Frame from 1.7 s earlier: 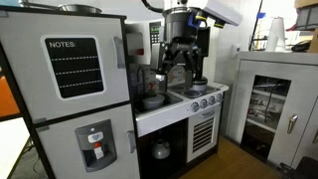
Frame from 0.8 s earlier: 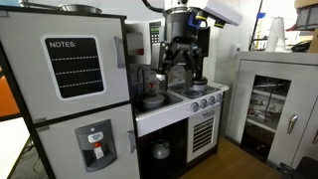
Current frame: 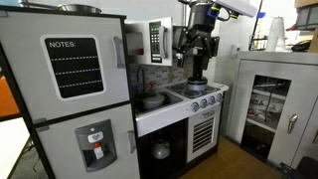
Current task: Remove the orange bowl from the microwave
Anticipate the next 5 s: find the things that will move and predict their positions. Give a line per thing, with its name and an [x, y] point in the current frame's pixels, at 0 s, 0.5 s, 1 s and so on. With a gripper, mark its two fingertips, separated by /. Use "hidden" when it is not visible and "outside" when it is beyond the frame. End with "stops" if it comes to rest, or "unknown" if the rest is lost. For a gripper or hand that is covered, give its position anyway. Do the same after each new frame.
gripper: [202, 70]/[181, 68] [212, 66]/[190, 59] [204, 59]/[184, 46] [188, 56]/[172, 40] [178, 56]/[164, 39] [174, 51]/[161, 35] [169, 52]/[157, 37] [169, 51]/[157, 37] [169, 51]/[157, 37] [168, 52]/[156, 37] [165, 50]/[153, 36]

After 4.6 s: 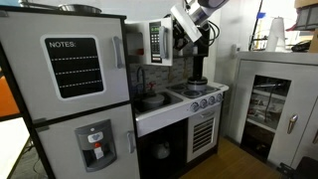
gripper: [168, 51]/[156, 36] [164, 51]/[152, 37] [160, 55]/[149, 42] [155, 53]/[149, 46] [152, 50]/[151, 49] [152, 50]/[151, 49] [155, 51]/[154, 50] [159, 53]/[159, 52] [164, 55]/[163, 54] [169, 58]/[168, 57] [176, 66]/[176, 65]

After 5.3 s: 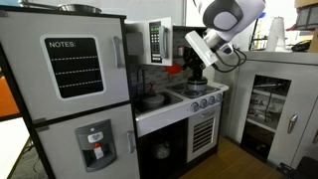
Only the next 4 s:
orange bowl: [173, 68] [177, 73] [180, 78] [183, 82] [188, 82] [188, 84] [187, 87] [187, 90] [188, 91]
gripper: [183, 70]/[183, 69] [191, 76]/[191, 75] [193, 81]/[192, 81] [195, 81]/[194, 81] [200, 79]/[199, 79] [200, 78]/[199, 78] [196, 82]/[195, 82] [197, 87]/[196, 86] [198, 89]/[196, 88]

